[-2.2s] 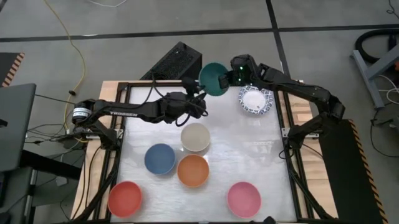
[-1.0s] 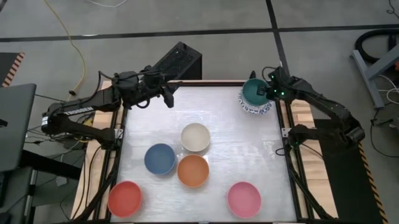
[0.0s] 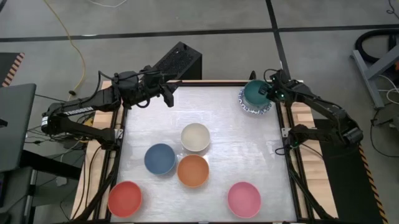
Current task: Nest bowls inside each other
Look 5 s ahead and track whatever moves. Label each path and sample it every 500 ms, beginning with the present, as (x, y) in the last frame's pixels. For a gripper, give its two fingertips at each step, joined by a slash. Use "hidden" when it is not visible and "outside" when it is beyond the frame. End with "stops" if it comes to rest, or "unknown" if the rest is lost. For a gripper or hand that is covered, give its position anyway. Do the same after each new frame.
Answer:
cream bowl: (195, 138) (195, 138) (195, 138) (195, 138) (195, 138) (195, 138) (195, 138) (201, 121) (208, 100) (219, 73) (220, 67)
robot's left gripper: (176, 73)/(181, 80) (175, 72)/(180, 78) (175, 74)/(180, 80) (183, 95)/(184, 103) (185, 108)/(188, 114) (190, 120)/(192, 127) (189, 124)/(190, 129) (190, 121)/(190, 121) (199, 86)/(199, 86) (204, 60)/(204, 60) (202, 54)/(202, 54)
robot's right gripper: (266, 96)/(268, 97) (264, 95)/(270, 98) (264, 95)/(273, 97) (258, 100)/(266, 99) (254, 104)/(261, 102) (253, 108)/(260, 105) (251, 110)/(258, 107) (251, 109)/(258, 106) (243, 95)/(250, 92) (245, 79)/(255, 74) (234, 81)/(244, 76)

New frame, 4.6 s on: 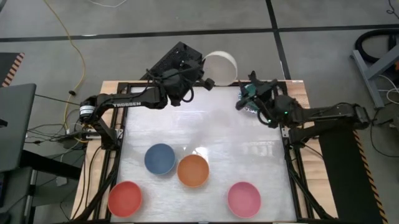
cream bowl: (220, 68) (219, 67) (219, 66) (222, 67) (225, 71) (235, 73) (250, 78) (264, 87) (261, 93) stops
robot's left gripper: (204, 57)/(204, 57) (202, 54)/(202, 54) (203, 55)/(203, 55) (205, 56)/(205, 56) (210, 61)/(212, 62) (211, 71)/(217, 80) (208, 72)/(215, 84) (198, 77)/(202, 90) (187, 76)/(190, 89) (183, 76)/(187, 88) (182, 74)/(186, 85)
robot's right gripper: (242, 80)/(252, 74) (233, 80)/(243, 76) (236, 72)/(246, 70) (234, 70)/(241, 68) (238, 71)/(239, 71) (242, 75)/(242, 75) (263, 79)/(263, 79) (271, 93)/(271, 93) (268, 99)/(269, 100) (271, 99)/(272, 99) (268, 98)/(268, 98)

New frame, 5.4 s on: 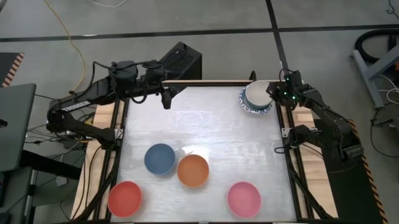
blue bowl: (160, 159) (160, 159) (160, 159) (160, 159) (160, 159) (163, 149) (181, 117) (197, 86) (207, 72) (211, 63) (214, 62)
robot's left gripper: (180, 73)/(186, 84) (182, 77)/(186, 88) (166, 122)/(167, 134) (161, 139)/(160, 151) (155, 139)/(156, 150) (157, 143)/(157, 144) (171, 106)/(171, 106) (187, 69)/(187, 69) (191, 61)/(191, 61) (196, 52)/(196, 52) (198, 52)/(198, 52)
robot's right gripper: (268, 95)/(272, 98) (269, 88)/(275, 92) (272, 93)/(277, 94) (272, 96)/(276, 96) (272, 96)/(276, 96) (272, 96)/(276, 96) (272, 91)/(276, 91) (265, 79)/(267, 74) (245, 70)/(253, 64) (228, 65)/(237, 60) (224, 65)/(233, 61)

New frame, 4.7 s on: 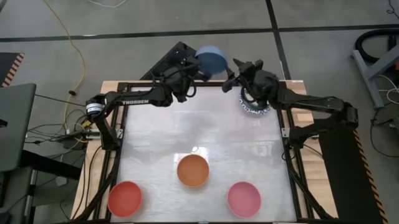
blue bowl: (211, 60) (216, 63) (222, 65) (231, 65) (257, 71) (260, 75) (261, 82) (260, 89) (259, 93) stops
robot's left gripper: (196, 51)/(196, 51) (198, 52)/(198, 52) (206, 59)/(208, 62) (201, 60)/(208, 68) (194, 65)/(200, 74) (191, 74)/(197, 82) (193, 77)/(198, 85) (193, 80)/(198, 88) (194, 82)/(199, 90) (194, 91)/(198, 99) (187, 122)/(187, 130)
robot's right gripper: (227, 65)/(236, 59) (227, 63)/(233, 61) (233, 65)/(233, 65) (242, 64)/(243, 64) (265, 75)/(265, 75) (260, 87)/(260, 87) (268, 95)/(268, 95) (266, 102)/(267, 102) (265, 101)/(266, 104) (259, 93)/(264, 101) (255, 95)/(262, 100)

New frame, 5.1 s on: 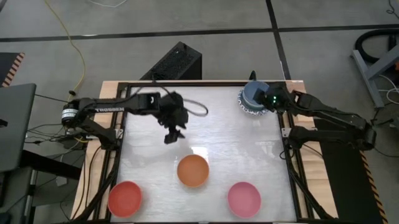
orange bowl: (193, 170) (193, 170) (193, 170) (194, 167) (204, 143) (219, 105) (223, 87) (225, 87) (227, 86) (241, 85) (255, 84)
robot's left gripper: (187, 129)/(186, 137) (188, 143)/(188, 152) (189, 151)/(191, 160) (189, 159)/(189, 160) (200, 134)/(200, 134) (209, 87)/(209, 87) (209, 69)/(209, 69) (213, 72)/(213, 72) (217, 77)/(220, 81) (212, 76)/(218, 87) (204, 80)/(211, 89)
robot's right gripper: (255, 97)/(262, 102) (251, 104)/(259, 107) (249, 108)/(257, 109) (248, 111)/(255, 112) (245, 107)/(252, 106) (239, 100)/(247, 94) (238, 89)/(249, 84) (237, 83)/(245, 81) (239, 84)/(239, 83) (247, 81)/(247, 81) (268, 92)/(268, 92)

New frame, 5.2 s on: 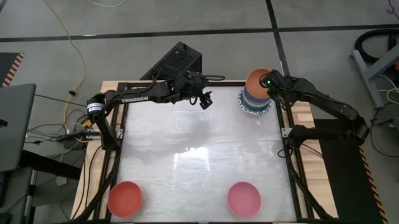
orange bowl: (261, 83) (259, 87) (258, 90) stops
red bowl: (125, 199) (125, 199) (125, 199) (125, 199) (125, 199) (125, 199) (126, 195) (154, 166) (173, 138) (187, 111) (200, 84)
robot's left gripper: (206, 82)/(212, 91) (207, 86)/(212, 95) (200, 90)/(204, 101) (168, 124)/(166, 135) (145, 163)/(141, 175) (137, 180)/(131, 192) (135, 179)/(133, 185) (153, 157)/(153, 157) (172, 108)/(172, 108) (175, 71)/(175, 71) (186, 72)/(186, 72)
robot's right gripper: (270, 92)/(270, 93) (266, 98)/(267, 100) (262, 95)/(268, 100) (267, 91)/(274, 96) (266, 91)/(273, 95) (263, 91)/(271, 95) (261, 88)/(268, 92) (259, 89)/(266, 92) (252, 84)/(259, 81) (240, 82)/(249, 76) (223, 83)/(232, 76)

